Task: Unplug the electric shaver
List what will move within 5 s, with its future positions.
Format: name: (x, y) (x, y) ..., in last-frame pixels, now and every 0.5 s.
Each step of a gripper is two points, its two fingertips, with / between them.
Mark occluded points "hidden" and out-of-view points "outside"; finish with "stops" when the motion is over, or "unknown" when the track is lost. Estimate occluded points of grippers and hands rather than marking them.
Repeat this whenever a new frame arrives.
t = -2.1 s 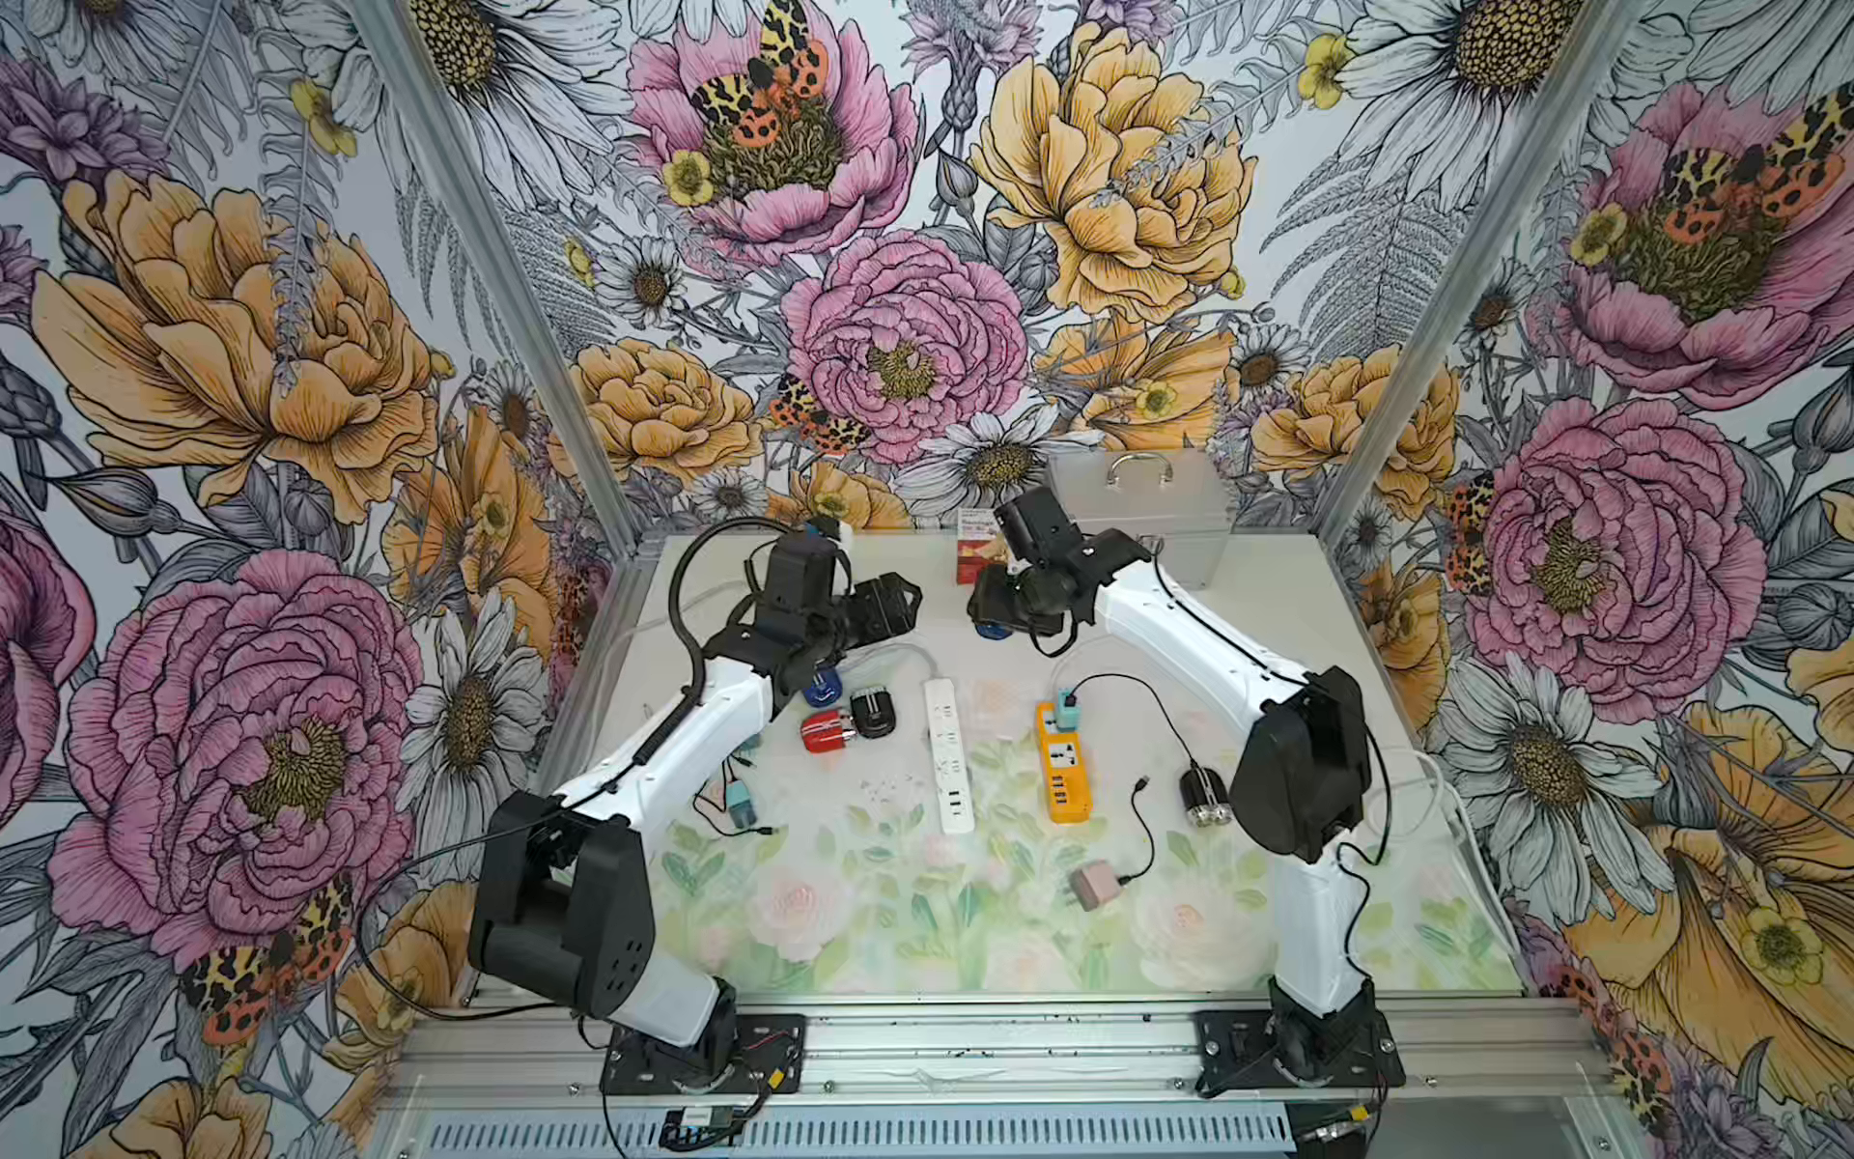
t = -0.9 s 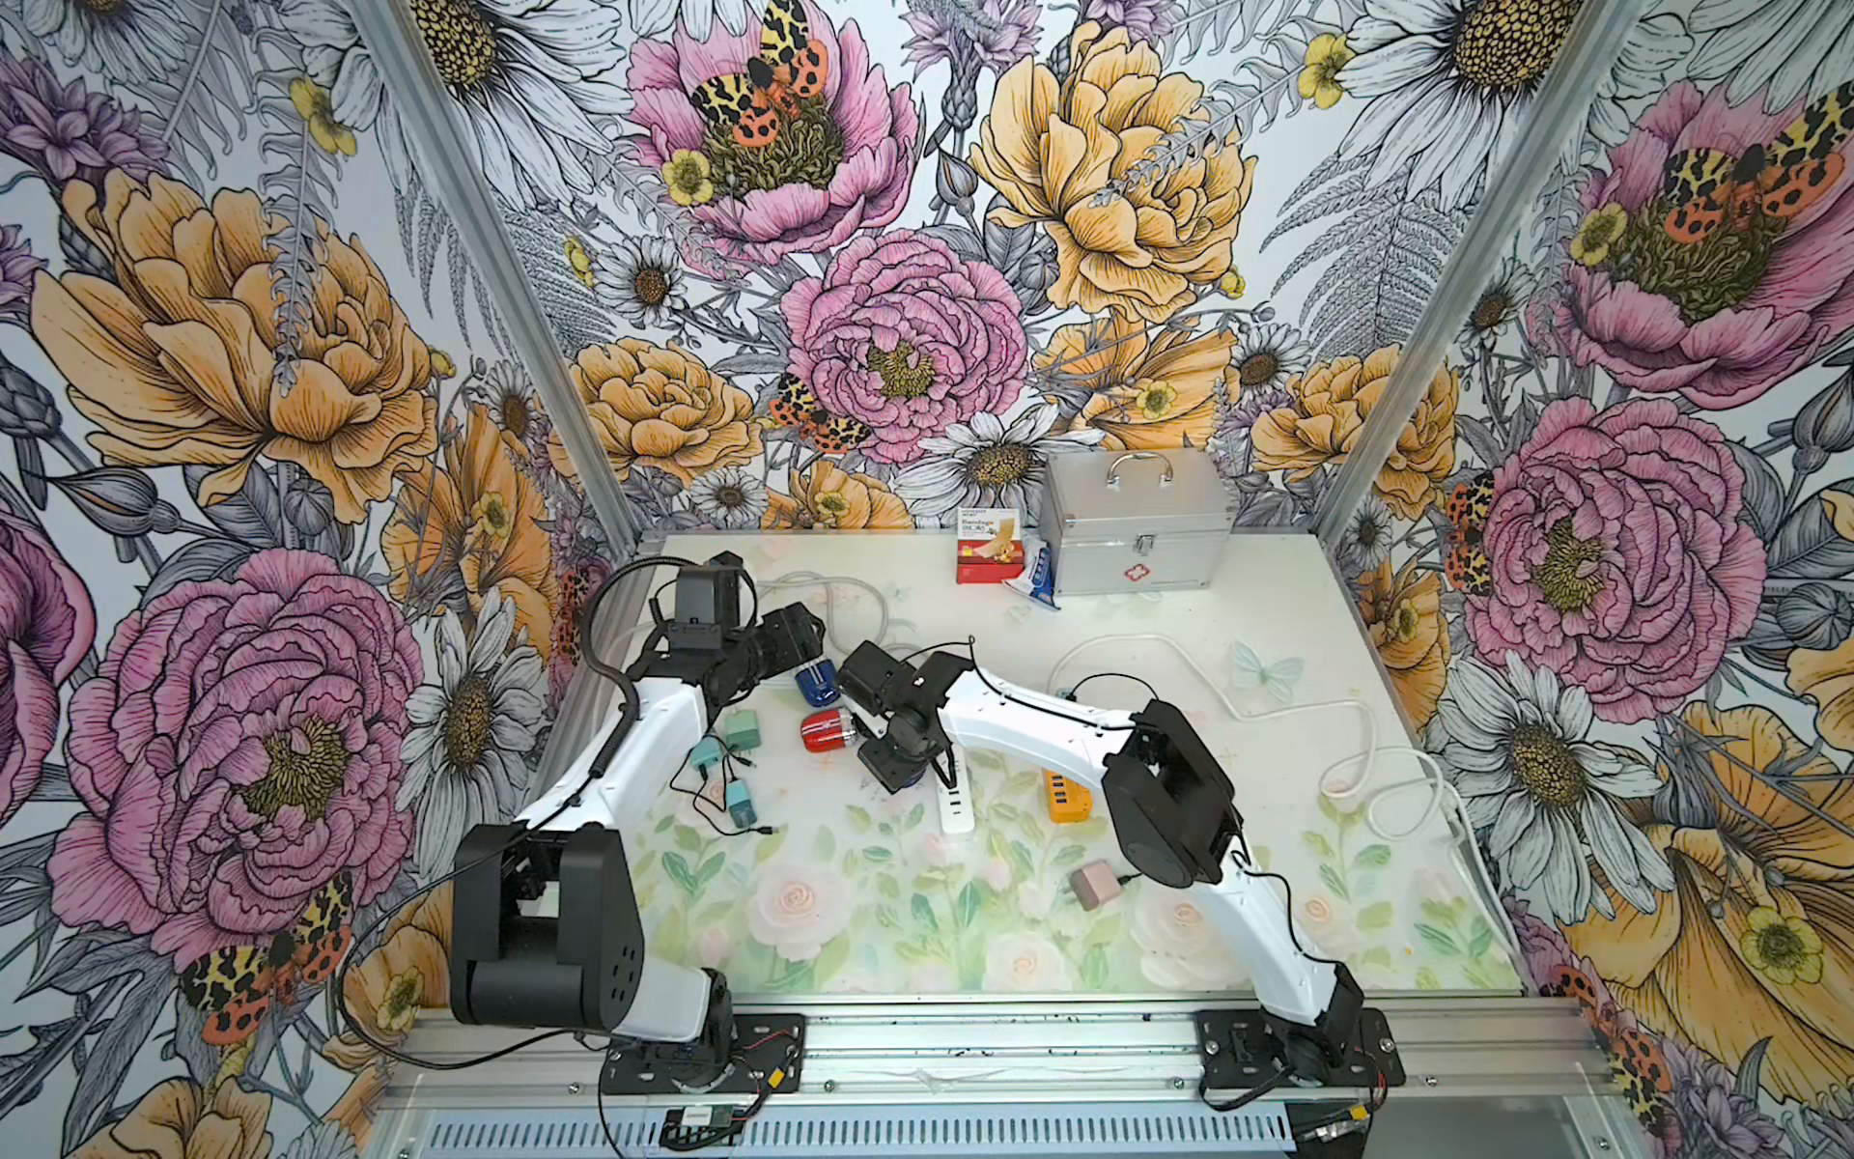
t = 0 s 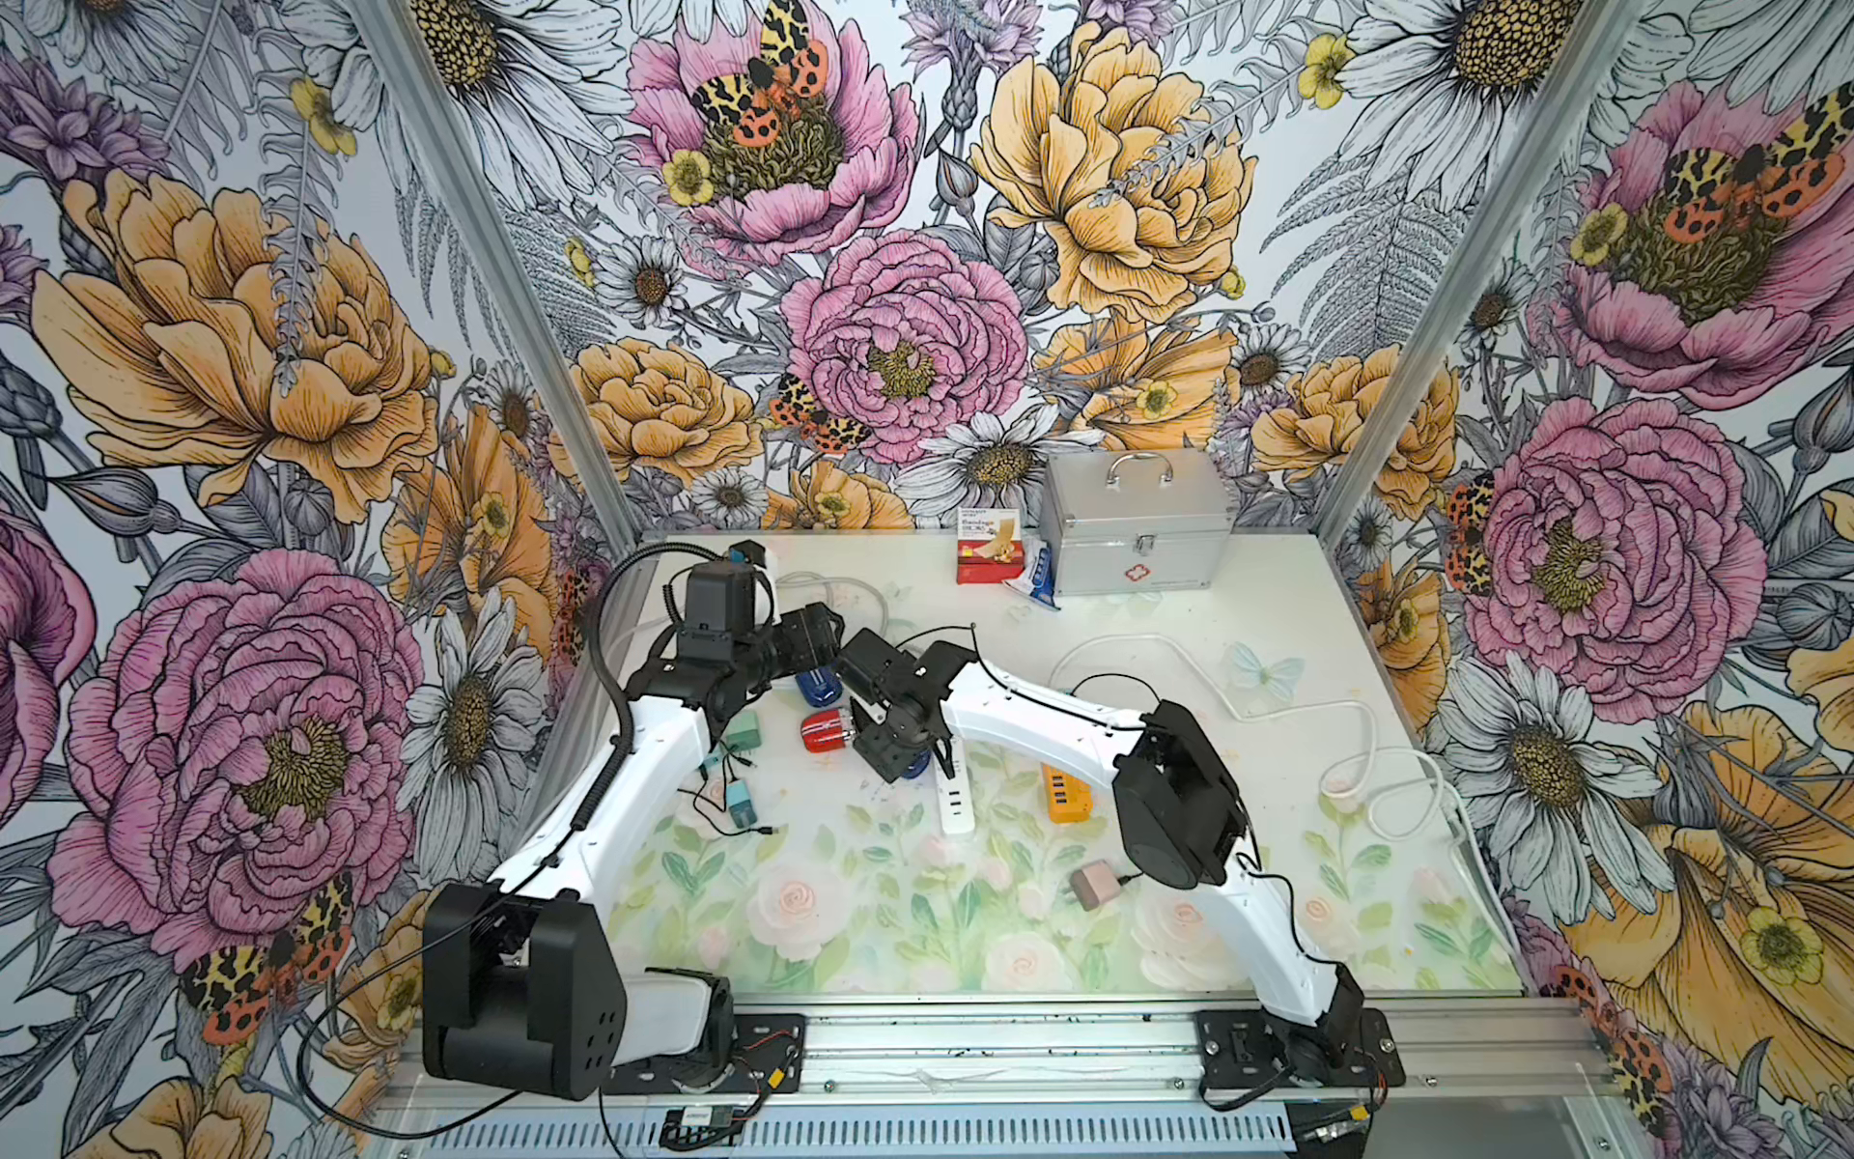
robot's left gripper: (790, 638)/(844, 625) (888, 639)/(945, 650) (1017, 737)/(1065, 770) (1085, 822)/(1126, 869) (1084, 854)/(1120, 906) (1091, 865)/(1109, 894) (1077, 825)/(1100, 853) (822, 708)/(856, 706) (692, 756)/(724, 738) (692, 802)/(722, 783) (698, 831)/(727, 811)
robot's right gripper: (882, 756)/(923, 717) (987, 697)/(1039, 668) (1143, 700)/(1205, 685) (1253, 705)/(1324, 708) (1254, 718)/(1326, 722) (1254, 720)/(1326, 724) (1245, 721)/(1313, 724) (1161, 682)/(1223, 674) (1101, 682)/(1160, 669) (1078, 670)/(1135, 657) (1063, 661)/(1117, 647)

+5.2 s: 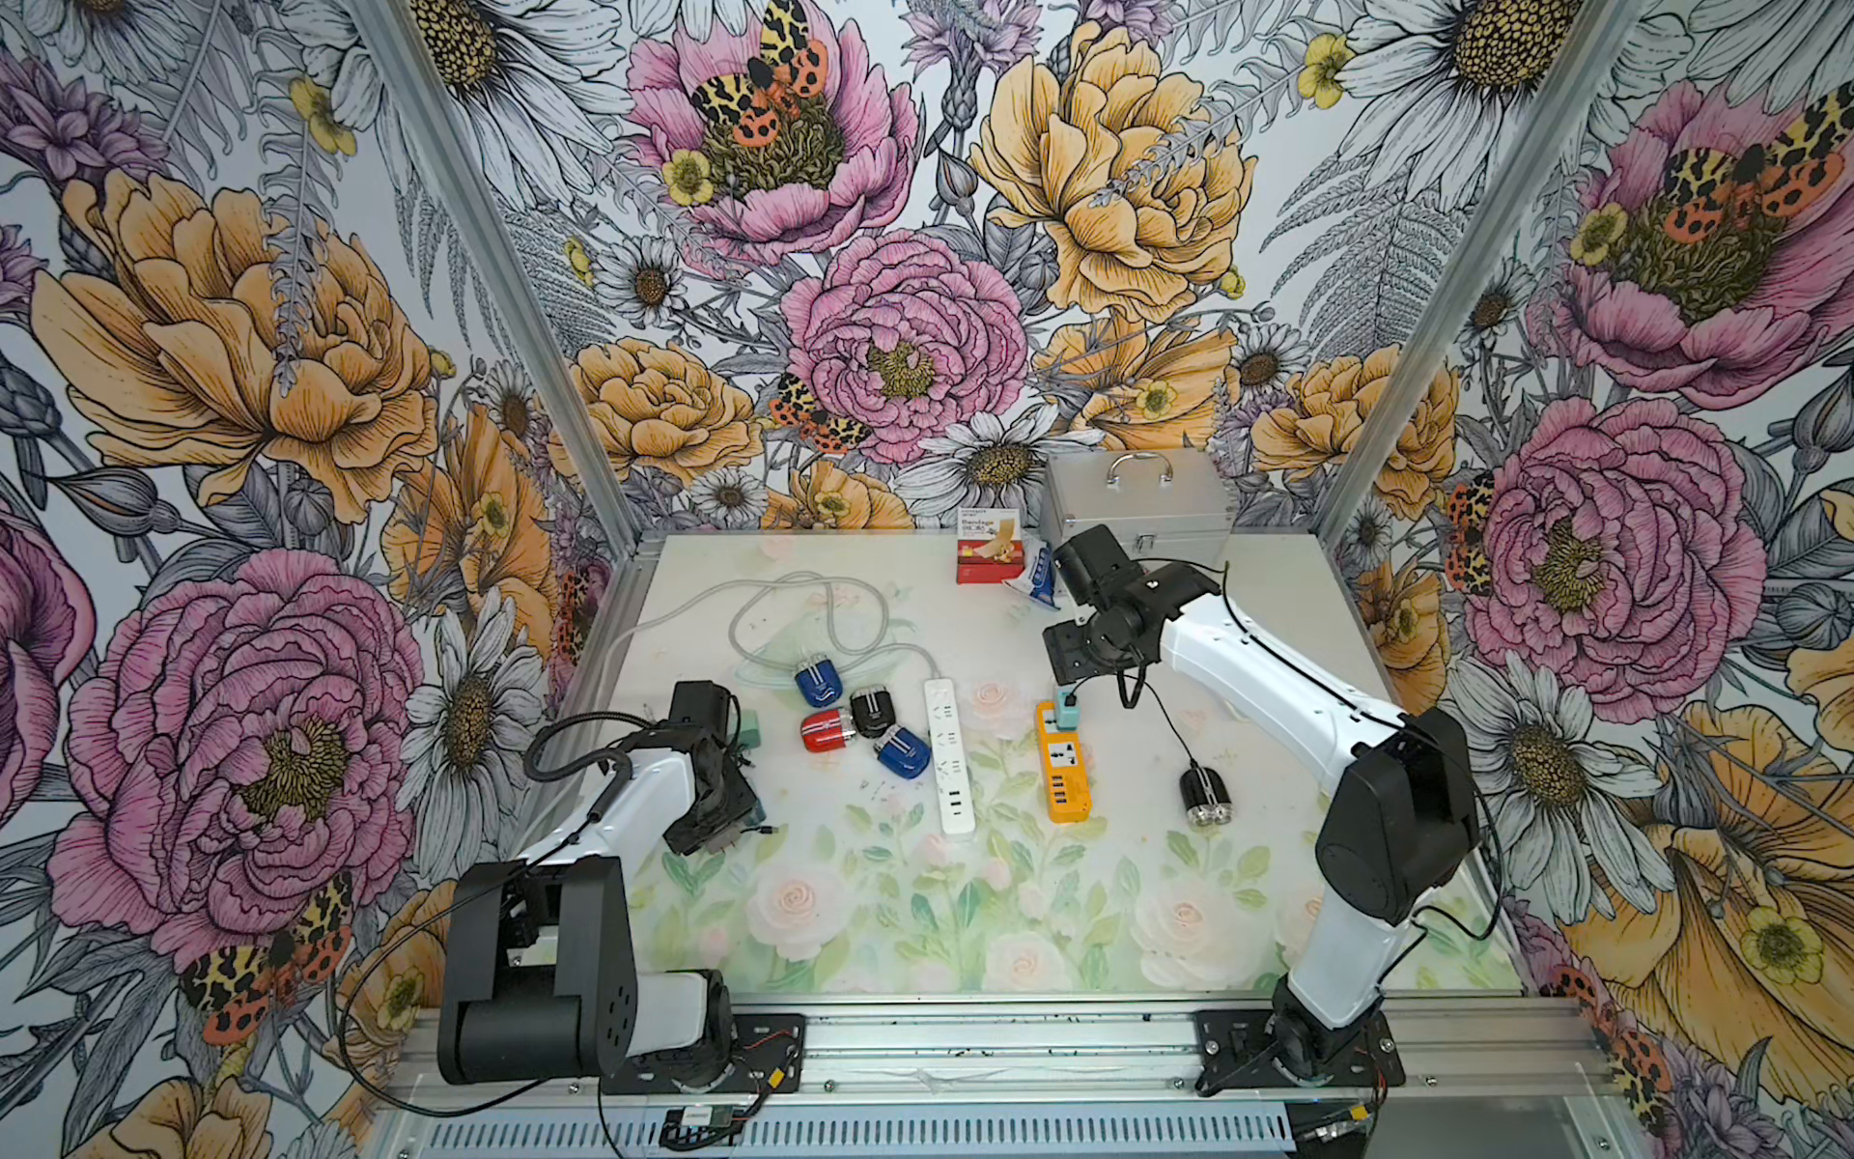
robot's left gripper: (699, 835)/(728, 816) (680, 829)/(726, 795) (776, 629)/(827, 613) (890, 633)/(932, 637) (921, 681)/(961, 687) (941, 692)/(981, 697) (995, 743)/(1046, 755) (1007, 769)/(1065, 783) (1011, 759)/(1069, 779) (1013, 770)/(1068, 797) (1020, 773)/(1065, 795)
robot's right gripper: (1062, 661)/(1117, 647) (1056, 663)/(1110, 648) (1057, 677)/(1106, 667) (1049, 703)/(1089, 699) (1048, 710)/(1073, 707) (1055, 706)/(1073, 704) (1071, 695)/(1089, 698) stops

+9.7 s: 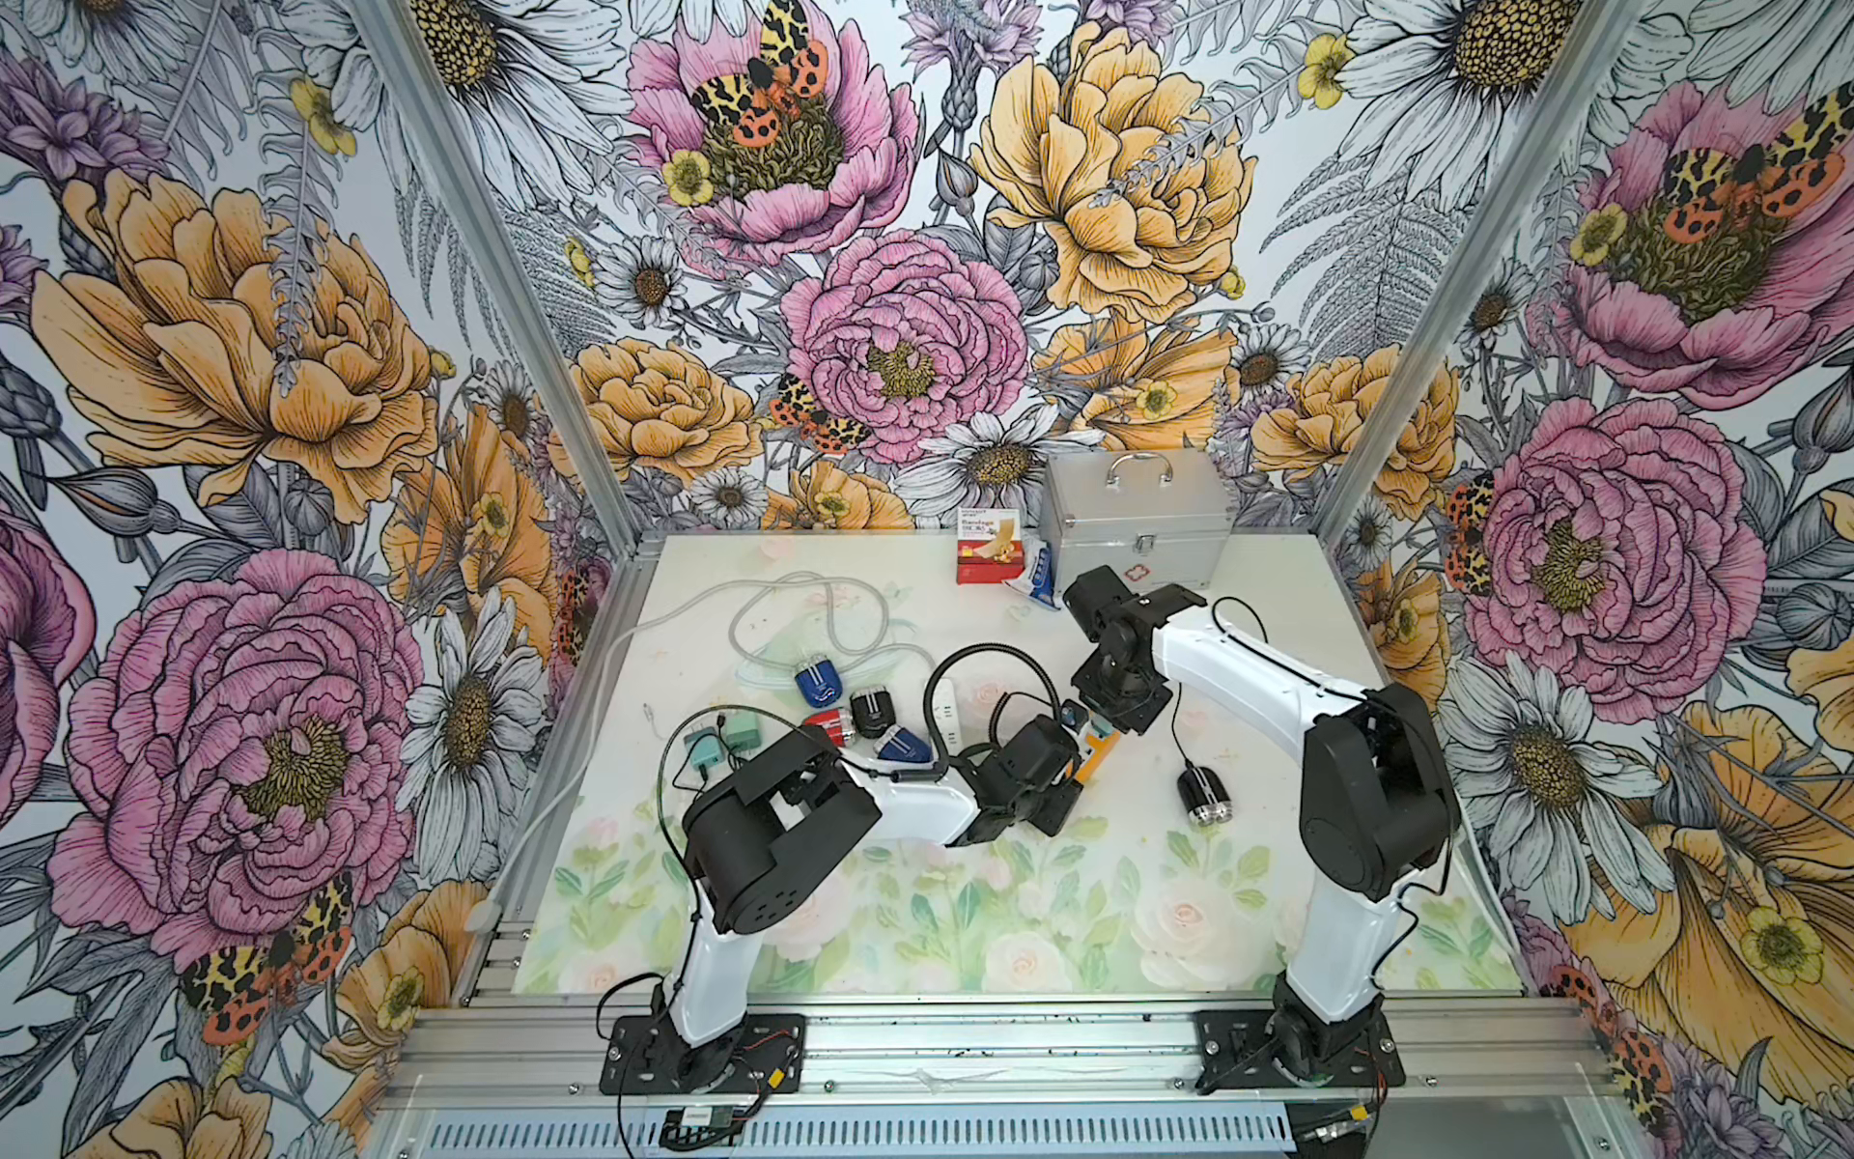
orange power strip: (1081, 756) (1083, 751) (1066, 730) (1046, 707) (1030, 692) stops
teal charger with cable: (1075, 713) (1077, 713) (1083, 725) (1088, 740) (1091, 750) (1089, 743) (1089, 727) stops
robot's left gripper: (1046, 774)/(1076, 795) (1044, 774)/(1074, 794) (1028, 736)/(1061, 748) (1017, 716)/(1050, 724) (1009, 720)/(1042, 728) (991, 719)/(1026, 730) (1004, 672)/(1044, 685) (1037, 602)/(1078, 615) (1052, 636)/(1095, 645) (1072, 661)/(1115, 660) (1083, 657)/(1125, 650)
robot's right gripper: (1101, 710)/(1117, 722) (1112, 708)/(1128, 721) (1135, 704)/(1153, 714) (1101, 738)/(1120, 745) (1082, 745)/(1100, 751) (1073, 746)/(1101, 754) (1067, 742)/(1113, 751) (1109, 733)/(1162, 742) (1164, 778)/(1221, 790) (1191, 776)/(1248, 788) (1183, 795)/(1233, 804)

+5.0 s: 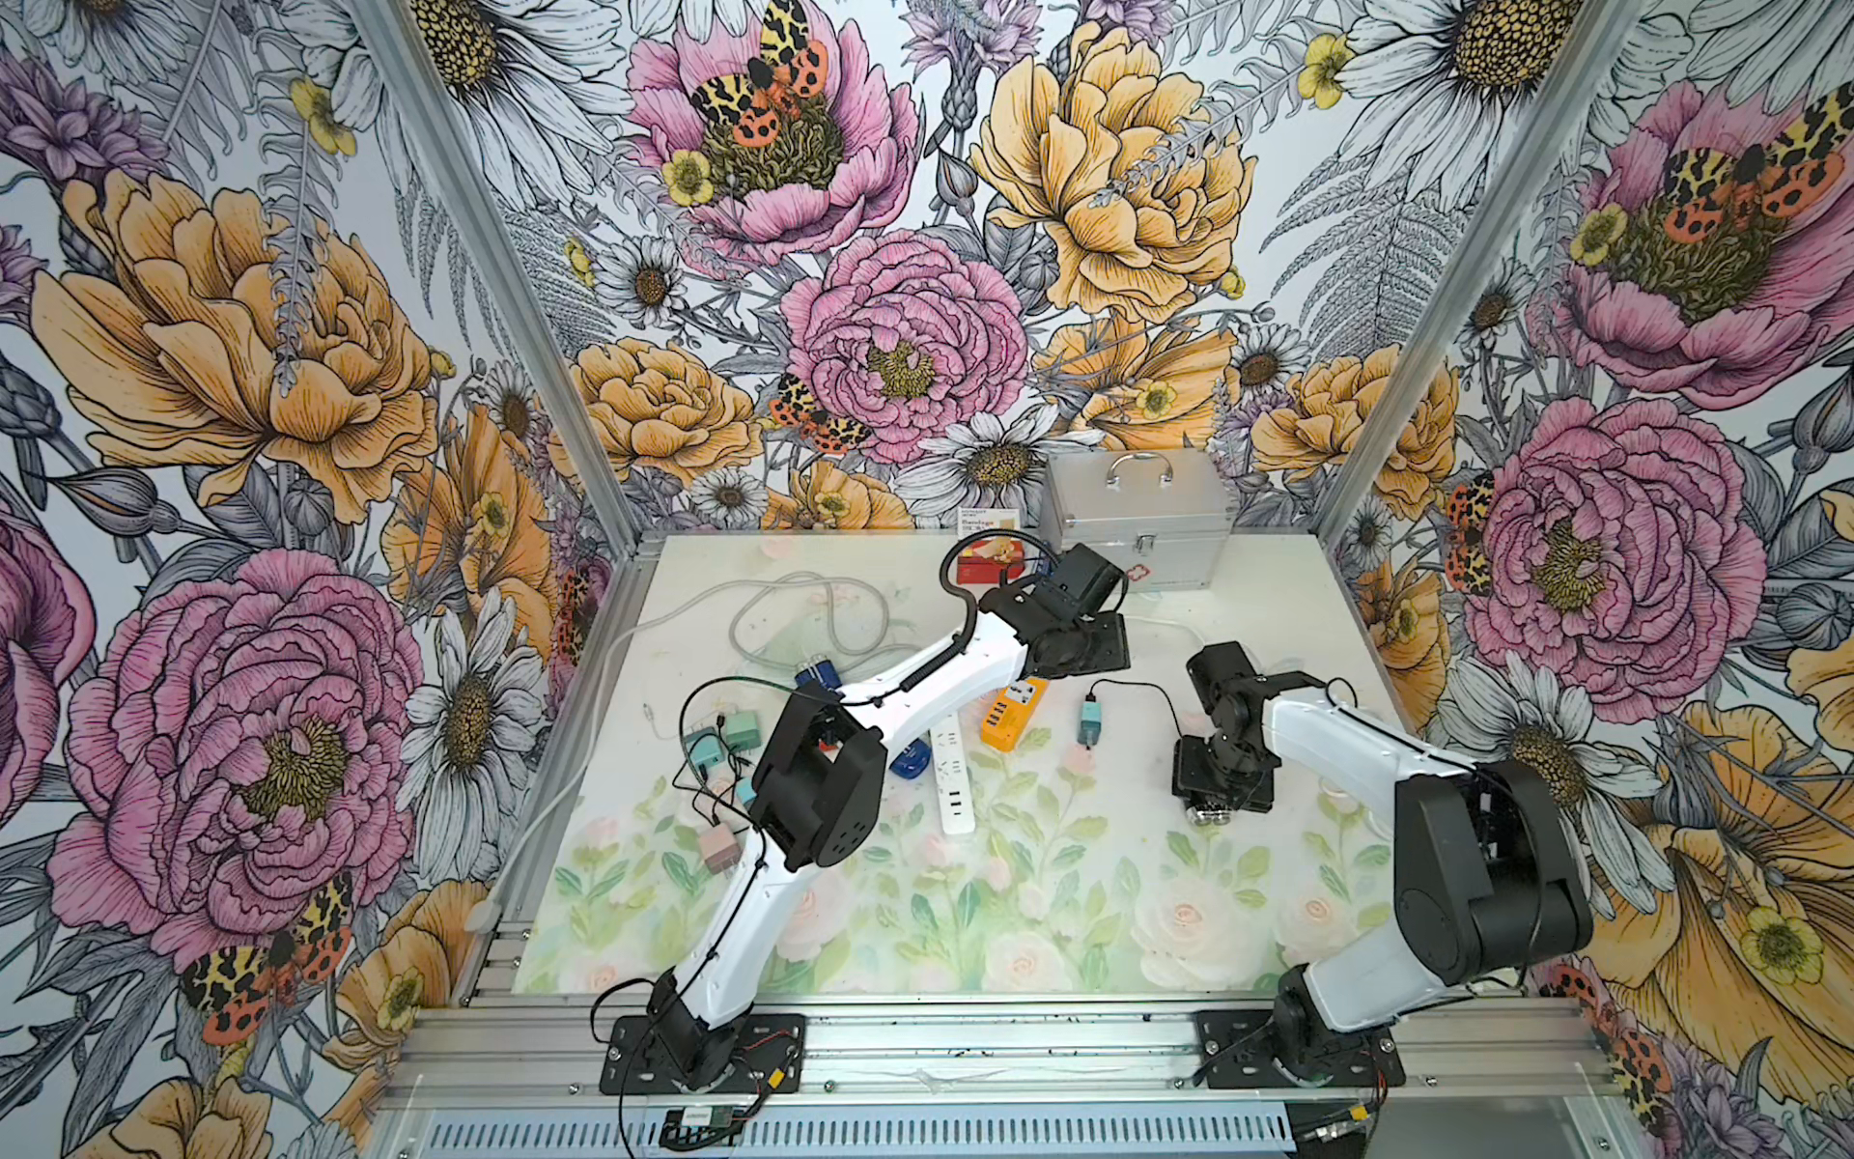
black shaver with silver heads: (1205, 794) (1205, 794) (1196, 791) (1177, 781) (1164, 779) (1152, 777) (1146, 775) (1144, 771) (1163, 761) (1181, 752) (1190, 732)
robot's left gripper: (1083, 656)/(1125, 649) (1087, 671)/(1129, 663) (1098, 681)/(1140, 674) (1115, 709)/(1156, 701) (1117, 740)/(1154, 728) (1126, 735)/(1161, 721) (1137, 738)/(1149, 731) (1144, 729)/(1147, 728) (1143, 697)/(1146, 696) (1138, 706)/(1140, 705) (1124, 743)/(1150, 735)
robot's right gripper: (1183, 793)/(1233, 803) (1177, 798)/(1226, 807) (1172, 796)/(1215, 803) (1148, 781)/(1188, 787) (1137, 781)/(1175, 785) (1125, 783)/(1161, 784) (1122, 778)/(1158, 777) (1118, 777)/(1153, 776) (1123, 779)/(1159, 779) (1152, 781)/(1192, 782) (1175, 744)/(1218, 745)

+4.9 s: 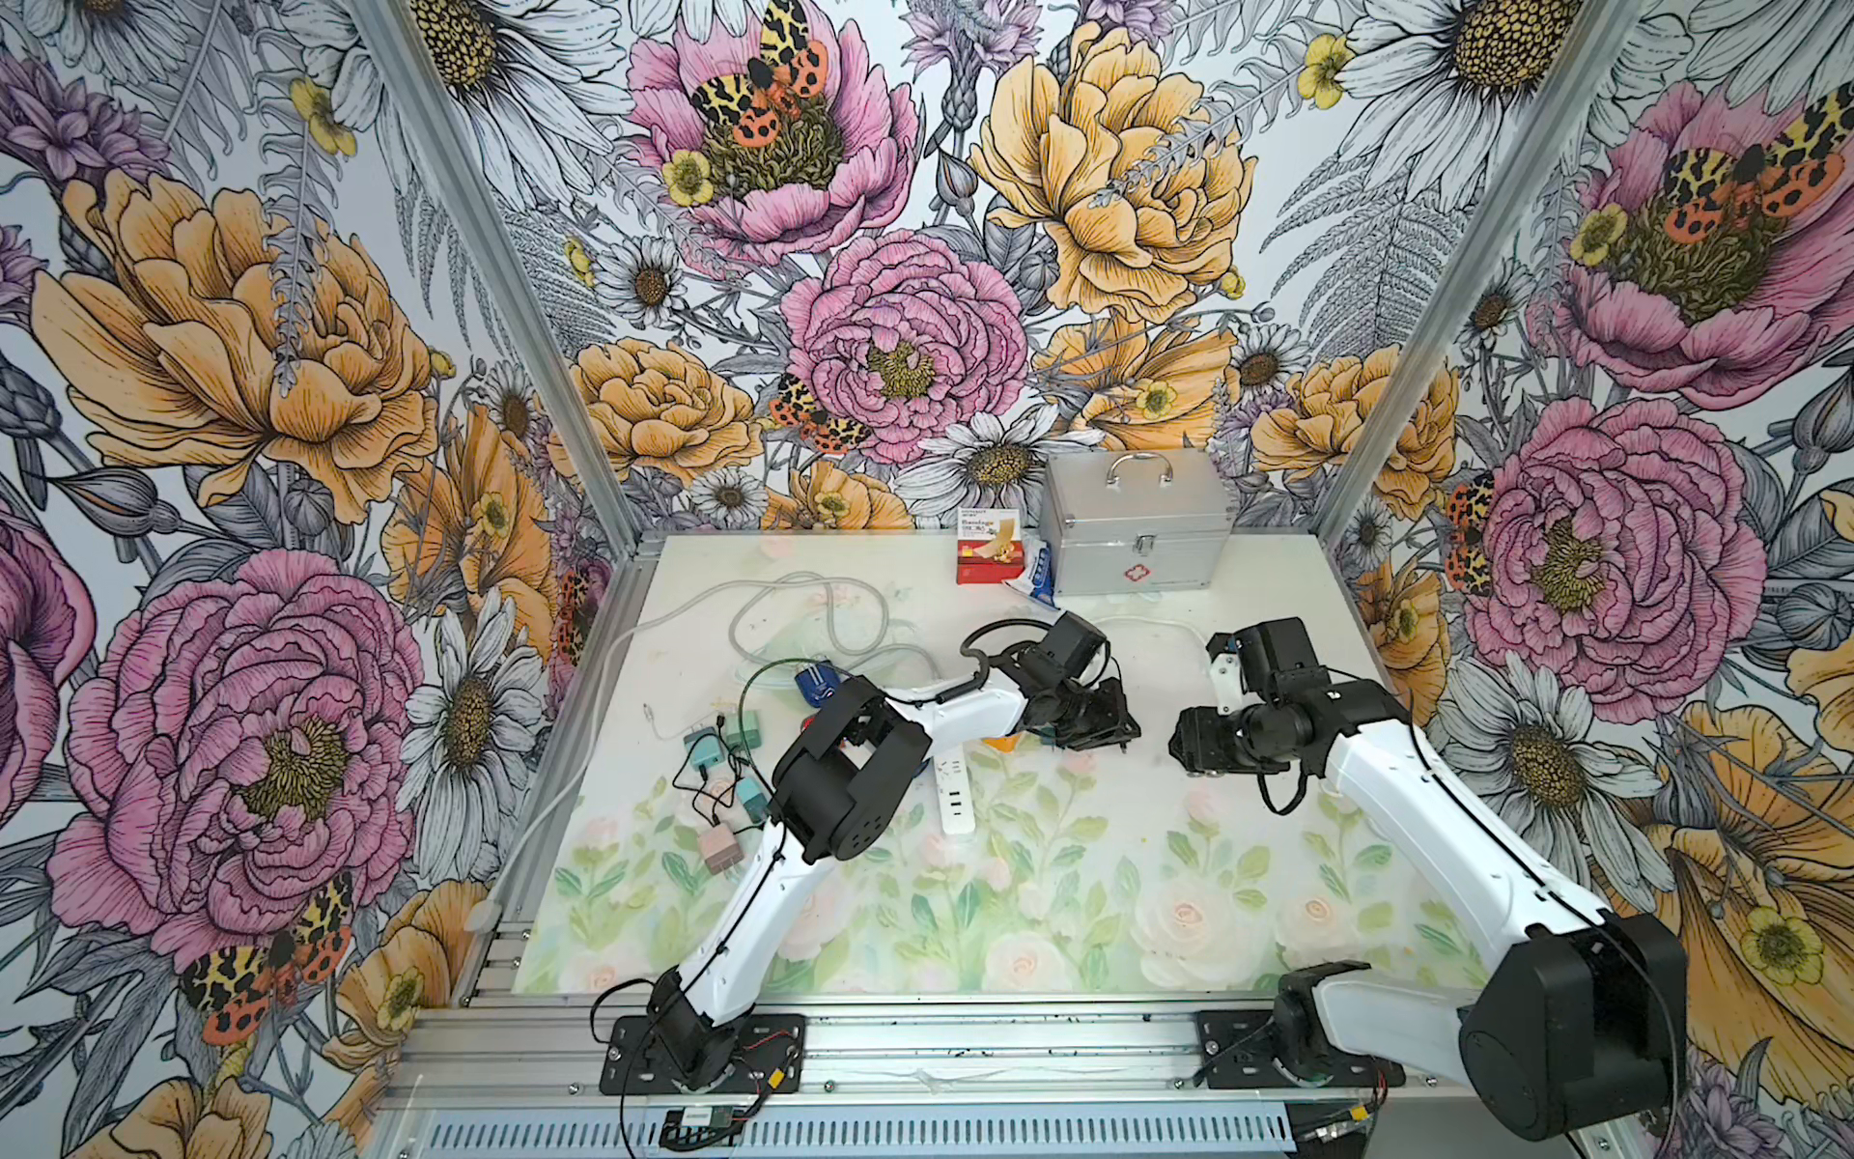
black shaver with silver heads: (1196, 745) (1162, 679) (1069, 632) (937, 653) (900, 677) (899, 679) (893, 690) (888, 706) (892, 713) stops
robot's left gripper: (1133, 736)/(1142, 733) (1094, 720)/(1138, 712) (921, 615)/(965, 596) (812, 625)/(854, 599) (794, 624)/(837, 598) (793, 626)/(836, 600) (794, 624)/(836, 599) (798, 617)/(840, 593) (797, 616)/(840, 594) (781, 609)/(824, 585) (775, 615)/(816, 591)
robot's right gripper: (1174, 748)/(1216, 750) (1165, 694)/(1207, 695) (1044, 630)/(1082, 621) (906, 654)/(938, 634) (891, 688)/(919, 665) (885, 685)/(913, 663) (878, 692)/(909, 674) (867, 722)/(898, 703) (868, 713)/(911, 691) (954, 639)/(1005, 628) (1024, 694)/(1076, 692)

